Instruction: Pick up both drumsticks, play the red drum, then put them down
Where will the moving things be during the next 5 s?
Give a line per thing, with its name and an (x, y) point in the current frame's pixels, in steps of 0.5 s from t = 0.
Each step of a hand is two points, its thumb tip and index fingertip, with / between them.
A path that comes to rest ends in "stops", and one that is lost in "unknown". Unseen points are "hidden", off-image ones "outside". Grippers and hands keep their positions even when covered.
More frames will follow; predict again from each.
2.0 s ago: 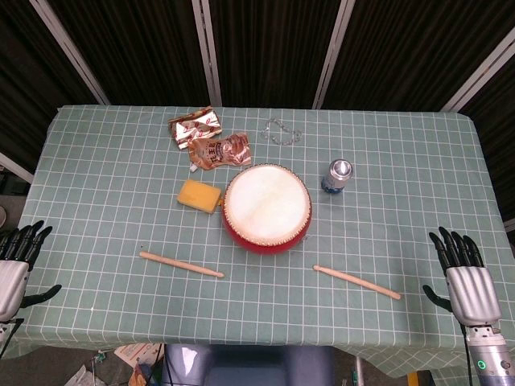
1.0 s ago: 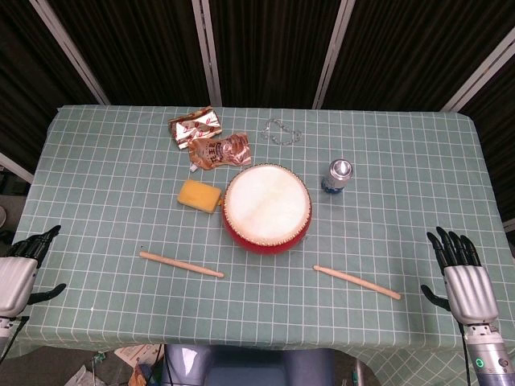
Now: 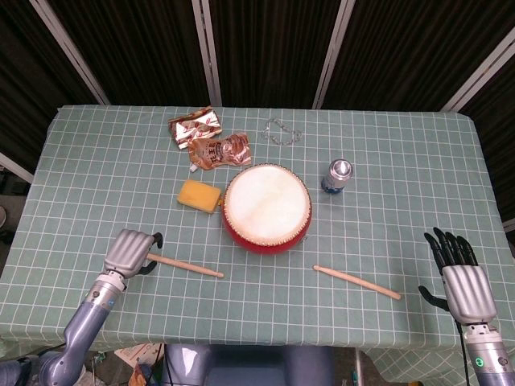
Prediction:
wooden drumstick: (182, 265) (182, 265) (182, 264) (180, 261) (158, 244) (149, 242) (146, 240) stops
left robot hand: (155, 262)/(160, 247) (165, 263)/(169, 250) (162, 263)/(164, 255) (159, 260)/(160, 253) (135, 248)/(134, 240) (126, 245)/(126, 237) stops
right robot hand: (419, 287)/(425, 233) (418, 286)/(425, 233) (419, 286)/(426, 233) (418, 287)/(424, 235) (410, 289)/(413, 242) (391, 295)/(392, 267) (381, 296)/(383, 278) (382, 296)/(385, 280) (387, 294)/(390, 282) (389, 292)/(392, 282) (392, 287)/(394, 278)

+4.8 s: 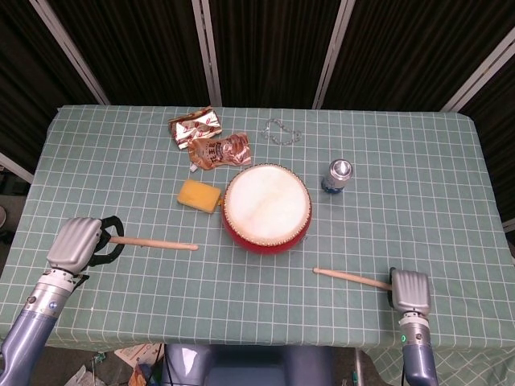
wooden drumstick: (145, 242) (144, 237) (148, 226) (157, 201) (169, 176) (183, 161) (181, 168) (189, 169) (226, 171) (254, 174) (220, 208)
wooden drumstick: (359, 280) (363, 271) (372, 254) (370, 225) (346, 203) (322, 185) (314, 205) (340, 184) (371, 176) (381, 173) (387, 170)
left robot hand: (123, 244)/(122, 236) (124, 241)/(123, 233) (127, 230)/(125, 223) (134, 204)/(133, 197) (145, 180)/(144, 172) (160, 165)/(159, 157) (158, 169)/(157, 161) (165, 172)/(164, 165) (200, 170)/(200, 162) (229, 176)/(229, 167) (201, 204)/(203, 196)
right robot hand: (389, 292)/(391, 282) (396, 281)/(398, 272) (408, 264)/(410, 256) (409, 238)/(411, 229) (383, 214)/(385, 205) (360, 197)/(362, 188) (349, 212)/(350, 204) (373, 194)/(375, 186) (404, 193)/(407, 185) (414, 190)/(418, 182) (418, 190)/(422, 182)

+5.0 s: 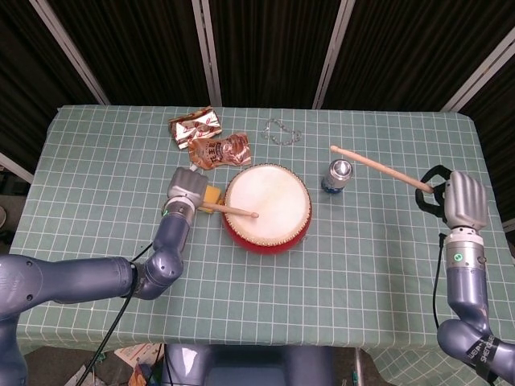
wooden drumstick: (220, 208) (225, 175) (215, 156) (208, 154) (208, 161) (226, 163) (225, 183) (219, 195) (212, 195) (192, 224) (188, 258)
wooden drumstick: (387, 170) (378, 168) (343, 174) (333, 201) (345, 203) (358, 193) (360, 193) (363, 192) (360, 204) (357, 243) (357, 274)
left robot hand: (201, 204)/(203, 196) (201, 173)/(201, 165) (190, 155)/(190, 147) (183, 154)/(182, 146) (183, 159)/(183, 151) (201, 161)/(201, 153) (201, 179)/(203, 171) (197, 190)/(199, 181) (185, 192)/(186, 184) (165, 222)/(165, 213) (163, 256)/(164, 248)
right robot hand: (418, 190)/(422, 182) (410, 186)/(413, 178) (378, 188)/(381, 179) (369, 204)/(369, 193) (381, 206)/(381, 196) (392, 202)/(394, 194) (394, 202)/(395, 194) (396, 202)/(398, 194) (394, 214)/(396, 206) (392, 249)/(393, 241) (391, 277)/(391, 269)

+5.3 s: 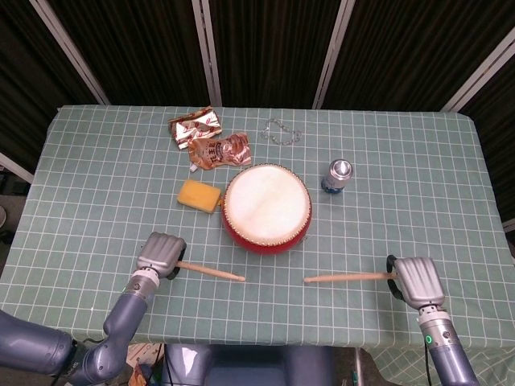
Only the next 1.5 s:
left robot hand: (178, 267)/(180, 259) (173, 266)/(178, 251) (167, 263)/(176, 228) (130, 267)/(132, 215)
right robot hand: (389, 279)/(389, 272) (398, 282)/(399, 273) (408, 278)/(403, 244) (416, 277)/(422, 225)

